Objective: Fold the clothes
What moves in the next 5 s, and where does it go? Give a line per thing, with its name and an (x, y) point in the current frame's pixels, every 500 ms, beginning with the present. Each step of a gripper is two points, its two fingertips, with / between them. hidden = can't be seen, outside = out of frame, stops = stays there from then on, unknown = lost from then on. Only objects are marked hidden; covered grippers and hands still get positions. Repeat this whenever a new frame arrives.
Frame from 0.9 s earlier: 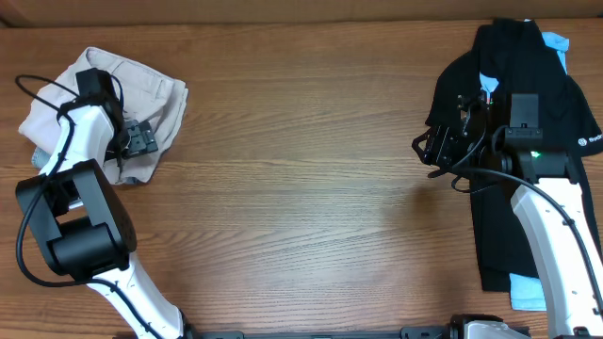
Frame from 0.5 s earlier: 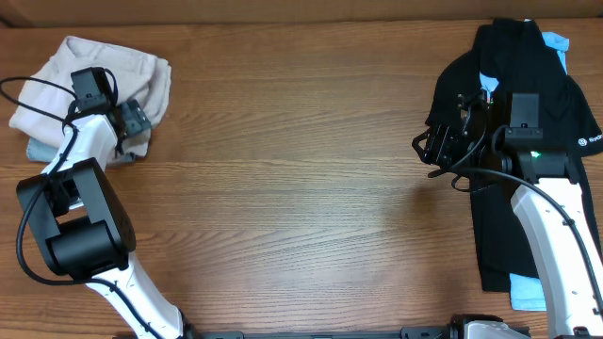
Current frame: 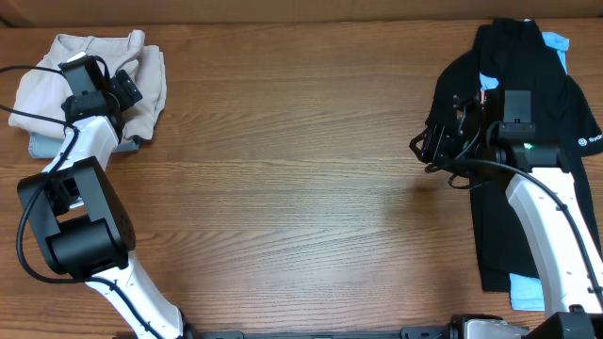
folded beige shorts: (90, 87) (93, 92) (93, 92) (92, 88) (88, 73) (81, 72) stops
folded light blue jeans: (86, 111) (86, 111) (86, 111) (85, 107) (83, 93) (75, 92) stops
robot's left gripper: (85, 104)/(123, 83) (38, 139)/(81, 105) (64, 179)/(103, 150) (75, 169)/(111, 144) (75, 147)/(113, 128) (52, 151)/(91, 129) (58, 120)/(103, 101) (90, 39)/(148, 24) (97, 42)/(154, 27) stops
robot's right gripper: (412, 144)/(434, 152) (412, 144)/(434, 152) (412, 144)/(434, 152) (411, 146)/(435, 154) (410, 147)/(435, 155) (410, 148)/(435, 156) (426, 113)/(473, 121) (505, 121)/(580, 120) (504, 148)/(579, 147) (482, 148)/(550, 142) (429, 181)/(481, 169)

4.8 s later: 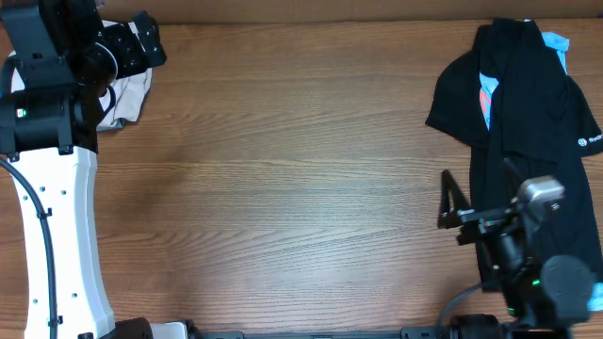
robot's left gripper: (98, 42)/(154, 26) (98, 42)/(154, 26) (98, 42)/(154, 26) (98, 42)/(154, 26) (100, 47)/(155, 31) (102, 85)/(159, 70) (126, 202)/(179, 188) (157, 189)/(206, 187) (164, 201)/(210, 197) stops
robot's right gripper: (443, 172)/(499, 161) (424, 191)/(474, 180) (418, 196)/(466, 188) stops

